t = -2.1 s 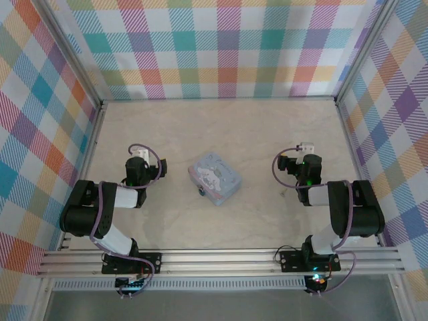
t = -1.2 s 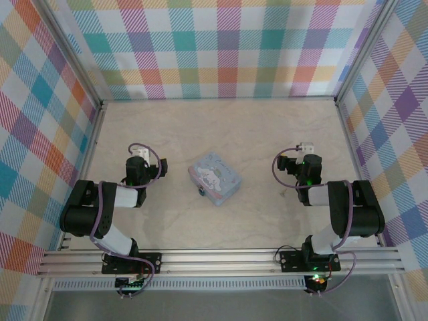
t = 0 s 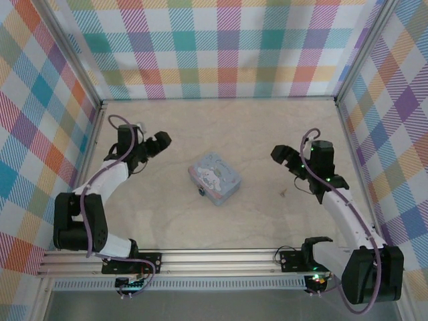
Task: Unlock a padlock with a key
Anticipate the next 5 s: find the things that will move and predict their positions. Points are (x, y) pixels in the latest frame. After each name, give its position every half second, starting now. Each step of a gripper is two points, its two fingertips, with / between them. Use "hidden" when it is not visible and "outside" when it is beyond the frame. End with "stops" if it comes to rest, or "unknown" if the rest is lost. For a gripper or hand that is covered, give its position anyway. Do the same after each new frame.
light blue cartoon tin box: (215, 179) (215, 179) (212, 179) (205, 176) (208, 171) (215, 162) (220, 158) stops
small teal padlock: (201, 191) (201, 191) (202, 193) (205, 193) (210, 188) (216, 178) (220, 174) stops
robot's left gripper: (152, 147)/(168, 138) (191, 155)/(204, 151) (192, 163)/(204, 160) (181, 173)/(191, 170) (183, 172)/(193, 168) (193, 158)/(203, 154) (198, 155)/(209, 150) (195, 156)/(210, 150) (184, 158)/(200, 152) (195, 177)/(210, 176) (199, 183)/(215, 182)
robot's right gripper: (274, 150)/(287, 158) (242, 179)/(252, 187) (228, 174)/(237, 181) (218, 160)/(226, 164) (217, 152)/(225, 156) (229, 145)/(236, 149) (232, 142)/(241, 147) (232, 144)/(243, 149) (257, 150)/(269, 155) (283, 182)/(290, 187) (281, 188)/(287, 192)

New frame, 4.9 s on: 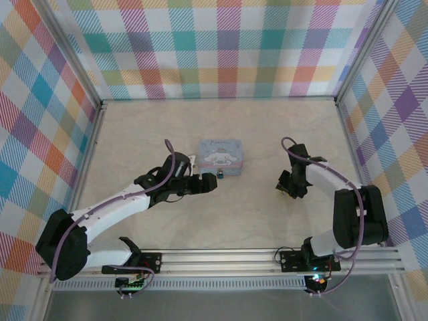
small metal key: (283, 193) hidden hidden hidden hidden (242, 153) (238, 155) (235, 154) (235, 154) (233, 155) (226, 155)
robot's left gripper: (199, 182)/(215, 181) (199, 183)/(215, 182) (199, 183)/(215, 182) (198, 180)/(214, 179) (205, 158)/(218, 156) (216, 146)/(224, 146) (226, 143)/(232, 143) (234, 141)/(237, 140) (235, 141)/(236, 140) (233, 144)/(233, 144) (222, 145)/(222, 145)
robot's right gripper: (281, 188)/(288, 192) (281, 190)/(287, 193) (283, 191)/(284, 191) (282, 179)/(283, 179) (260, 151)/(260, 151) (247, 153)/(248, 153) (242, 156)/(242, 156) (239, 155)/(239, 154) (238, 153)/(238, 153) (238, 153)/(240, 150) (246, 146)/(252, 144)

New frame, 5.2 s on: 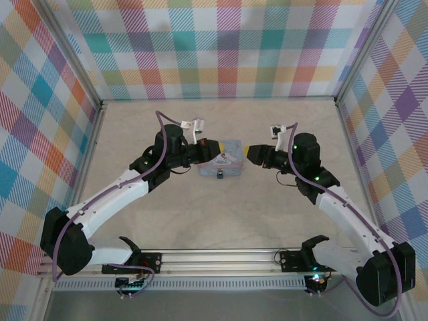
small metal key: (223, 155) (224, 153) (224, 153) (224, 153) (223, 153) (223, 153) (223, 153) (225, 153) (229, 152) (234, 150) (236, 150)
robot's left gripper: (221, 144)/(221, 144) (223, 140)/(223, 140) (224, 139)/(224, 139) (224, 140)/(224, 140) (222, 140)/(222, 140) (218, 140)/(222, 139) (221, 141)/(222, 141) (222, 141)/(222, 141) (222, 141)/(222, 141) (217, 144)/(221, 143) (184, 154)/(204, 148)
robot's right gripper: (245, 147)/(251, 147) (228, 151)/(232, 151) (226, 149)/(229, 148) (225, 149)/(226, 149) (225, 150)/(225, 149) (226, 151)/(227, 150) (226, 151)/(226, 151) (227, 151)/(227, 151) (226, 152)/(226, 151) (229, 152)/(229, 152) (246, 139)/(247, 139)

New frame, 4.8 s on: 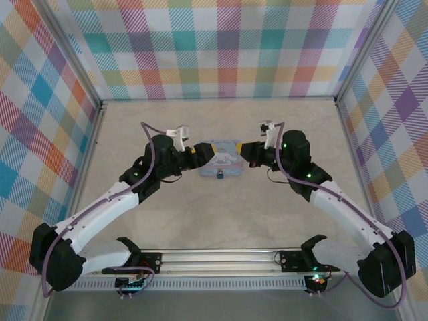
light blue cartoon tin box: (220, 158) (220, 158) (221, 158) (223, 158) (222, 158) (223, 157) (224, 157) (226, 155) stops
small teal padlock: (220, 174) (220, 174) (220, 174) (221, 174) (218, 173) (219, 173) (219, 173) (222, 171) (226, 170) stops
small metal key: (236, 150) hidden hidden hidden hidden hidden (236, 135) hidden hidden hidden hidden
robot's left gripper: (201, 149)/(212, 146) (180, 158)/(200, 150) (195, 141)/(213, 133) (204, 138)/(221, 131) (188, 141)/(206, 134) (192, 173)/(210, 171) (205, 173)/(222, 175) (216, 166)/(232, 172) (224, 168)/(238, 175) (229, 169)/(241, 176) (219, 166)/(234, 171)
robot's right gripper: (239, 143)/(239, 143) (253, 146)/(254, 146) (255, 150)/(256, 150) (246, 159)/(247, 159) (250, 155)/(251, 155) (243, 124)/(243, 124) (235, 127)/(236, 127) (234, 133)/(234, 133) stops

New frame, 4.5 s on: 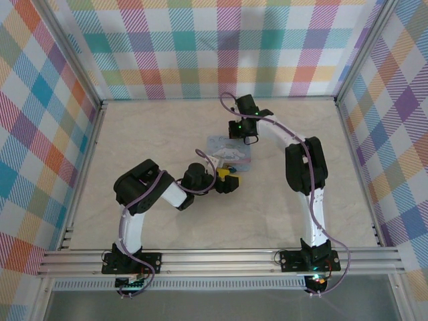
light blue cartoon tin box: (229, 154) (228, 154) (228, 154) (230, 154) (233, 154) (233, 154) (231, 152) (229, 151) (225, 150) (221, 150) (220, 150)
small teal padlock: (231, 169) (229, 169) (227, 169) (228, 169) (227, 168) (226, 167) (226, 166) (225, 165) (224, 164) (219, 165) (218, 164)
robot's left gripper: (229, 169)/(241, 175) (219, 166)/(234, 171) (223, 168)/(236, 173) (227, 167)/(237, 171) (227, 167)/(237, 170) (228, 166)/(238, 170) (226, 165)/(237, 168) (228, 163)/(237, 165) (227, 164)/(236, 166) (221, 164)/(233, 166) (223, 164)/(232, 166)
robot's right gripper: (232, 132)/(232, 132) (231, 132)/(232, 132) (231, 132)/(232, 132) (233, 131)/(234, 131) (240, 124)/(240, 124) (266, 148)/(267, 148) (255, 144)/(255, 144) (254, 142)/(254, 142) (250, 139)/(250, 139) (244, 141)/(244, 141) (243, 140)/(244, 140)

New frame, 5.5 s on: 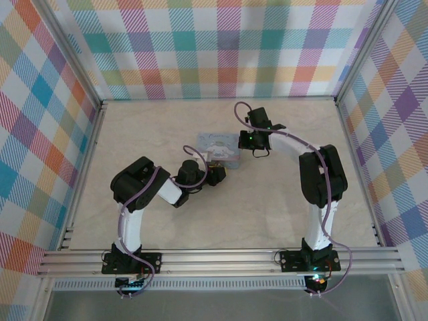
light blue cartoon tin box: (218, 151) (217, 149) (215, 151) (214, 151) (213, 151) (211, 151) (208, 151) stops
small teal padlock: (217, 165) (217, 164) (215, 165) (214, 165) (213, 165) hidden hidden hidden hidden (203, 165) (203, 164)
robot's left gripper: (221, 166)/(226, 167) (221, 164)/(230, 166) (219, 166)/(222, 167) (219, 166)/(226, 166) (221, 166)/(227, 167) (218, 166)/(225, 167) (212, 167)/(219, 166) (208, 167)/(214, 166) (206, 168)/(210, 168) (207, 167)/(208, 167) (208, 166)/(209, 166)
robot's right gripper: (241, 142)/(242, 142) (241, 140)/(241, 140) (238, 141)/(239, 141) (238, 142)/(238, 142) (236, 142)/(236, 142) (234, 144)/(234, 144) (231, 150)/(232, 151) (229, 147)/(230, 147) (229, 148)/(229, 148) (229, 149)/(229, 149) (239, 153)/(239, 153)

